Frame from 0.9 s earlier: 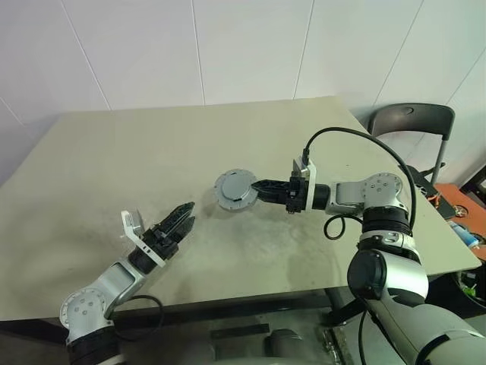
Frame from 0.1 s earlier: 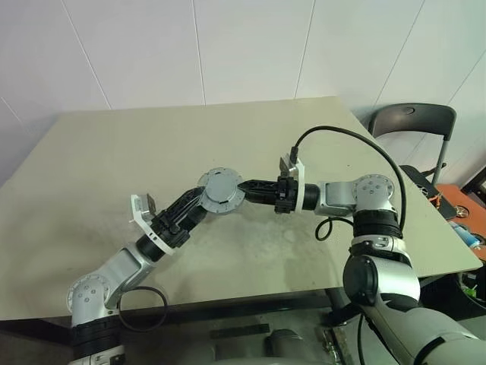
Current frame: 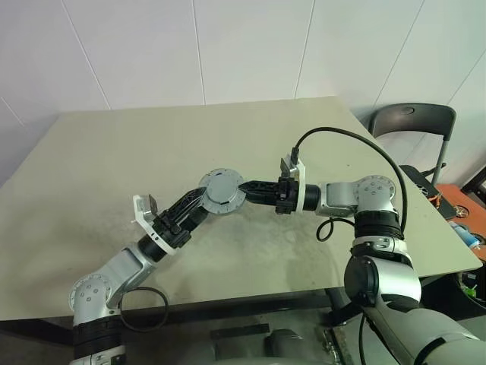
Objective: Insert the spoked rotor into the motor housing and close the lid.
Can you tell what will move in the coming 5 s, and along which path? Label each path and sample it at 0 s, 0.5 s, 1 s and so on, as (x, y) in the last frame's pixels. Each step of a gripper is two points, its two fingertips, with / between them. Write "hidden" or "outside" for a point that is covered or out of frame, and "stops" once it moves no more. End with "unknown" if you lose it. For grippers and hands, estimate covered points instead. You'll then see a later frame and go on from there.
round grey motor housing: (222, 192) (216, 196) (210, 198) (207, 199) (197, 203) (163, 200) (128, 198) (123, 207) (128, 213) stops
left gripper: (207, 188)/(210, 205) (207, 186)/(209, 205) (208, 188)/(207, 205) (207, 192)/(206, 205) (196, 195)/(195, 208) (161, 190)/(161, 202) (126, 186)/(127, 196) (118, 195)/(122, 204) (118, 205)/(133, 212) (108, 213)/(149, 213) (121, 192)/(165, 199)
right gripper: (238, 186)/(241, 196) (232, 190)/(236, 200) (227, 192)/(232, 202) (225, 193)/(229, 203) (228, 191)/(231, 205) (237, 197)/(238, 218) (247, 203)/(245, 231) (252, 205)/(249, 235) (254, 207)/(252, 237) (255, 207)/(252, 237) (262, 196)/(257, 224)

